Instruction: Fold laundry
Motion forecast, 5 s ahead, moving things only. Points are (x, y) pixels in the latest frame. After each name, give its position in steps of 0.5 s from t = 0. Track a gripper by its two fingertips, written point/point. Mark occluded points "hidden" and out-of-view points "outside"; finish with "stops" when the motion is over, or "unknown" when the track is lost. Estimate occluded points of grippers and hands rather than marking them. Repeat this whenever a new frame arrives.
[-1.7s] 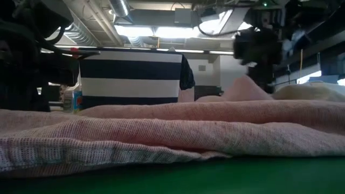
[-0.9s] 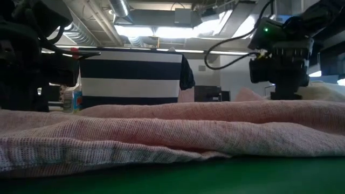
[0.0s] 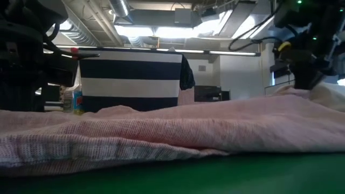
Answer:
left gripper: (14, 129)/(19, 128) (67, 107)/(72, 103) (82, 112)/(89, 109) (89, 113)/(99, 110) (149, 105)/(159, 98) (144, 112)/(153, 108) (139, 120)/(147, 118) (137, 123)/(144, 122) (135, 123)/(142, 122) (135, 100)/(141, 97) (85, 114)/(92, 112)
right gripper: (298, 91)/(306, 92) (275, 88)/(282, 90) (269, 114)/(278, 116) (215, 94)/(219, 95) (190, 100)/(193, 102) (200, 106)/(204, 108) (210, 111)/(215, 113) (227, 108)/(231, 109) (248, 98)/(252, 99) (256, 91)/(261, 92) (302, 101)/(307, 103)

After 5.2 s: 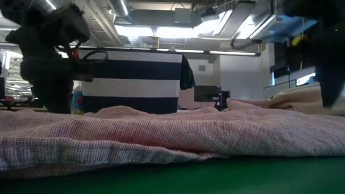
pink woven cloth: (172, 135) (172, 141) (170, 138) (170, 138) (170, 138) (171, 137) (171, 138) (171, 138) (171, 138) (171, 142) (171, 148)
left gripper: (59, 125)/(67, 123) (42, 127)/(47, 126) (61, 110)/(68, 107) (82, 106)/(87, 102) (52, 124)/(58, 122) (51, 124)/(57, 122) (102, 88)/(107, 85) outside outside outside outside
right gripper: (324, 107)/(330, 108) outside outside (280, 113)/(289, 115) (286, 119)/(291, 120) (311, 99)/(316, 100) (294, 81)/(302, 83) outside outside outside outside

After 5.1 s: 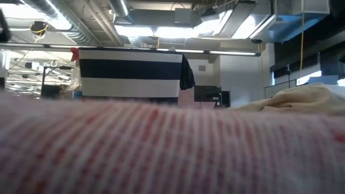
pink woven cloth: (171, 149) (171, 149) (171, 149) (171, 149) (171, 150) (172, 141) (174, 125) (174, 130) (175, 136) stops

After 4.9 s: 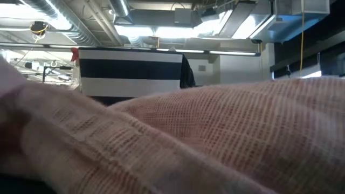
pink woven cloth: (174, 139) (174, 134) (172, 130) (168, 123) (165, 124) (162, 125) (162, 125) (164, 118) (168, 110) (170, 102) (172, 95)
left gripper: outside outside outside outside (30, 61)/(39, 57) (31, 68)/(40, 64) (32, 68)/(41, 64) outside outside outside outside

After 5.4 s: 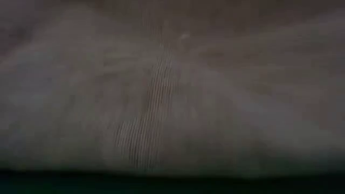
pink woven cloth: (172, 89) (173, 93) (172, 113) (172, 120) (172, 122) (172, 124) (172, 125) (172, 125) (172, 124) (172, 122) (172, 121)
left gripper: outside outside (110, 60)/(115, 58) (115, 78)/(120, 77) (115, 82)/(119, 81) (114, 85)/(119, 84) (91, 89)/(98, 86) (74, 115)/(82, 114) (78, 115)/(82, 115) (80, 101)/(84, 100) (80, 98)/(85, 97)
right gripper: outside (321, 31)/(327, 32) (281, 87)/(287, 88) (274, 108)/(279, 108) (272, 108)/(278, 108) (271, 107)/(277, 107) (270, 107)/(276, 107) (268, 106)/(274, 107) (268, 107)/(274, 107) (268, 107)/(273, 107) (271, 103)/(276, 104)

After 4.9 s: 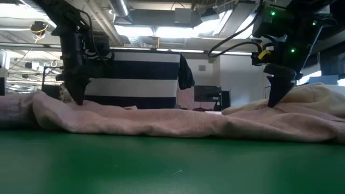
pink woven cloth: (172, 121) (172, 121) (172, 121) (172, 124) (172, 127) (172, 132) (172, 136) (172, 142) stops
left gripper: (79, 105)/(82, 105) (86, 68)/(96, 67) (26, 95)/(34, 91) outside outside outside outside outside (79, 84)/(84, 82) (92, 117)/(99, 115) (94, 118)/(100, 116)
right gripper: (268, 107)/(273, 107) (281, 89)/(286, 90) (294, 104)/(306, 102) (314, 111)/(324, 110) (338, 112)/(341, 114) outside outside (254, 57)/(261, 60) (182, 53)/(187, 61) (148, 81)/(154, 86) (141, 96)/(151, 100)

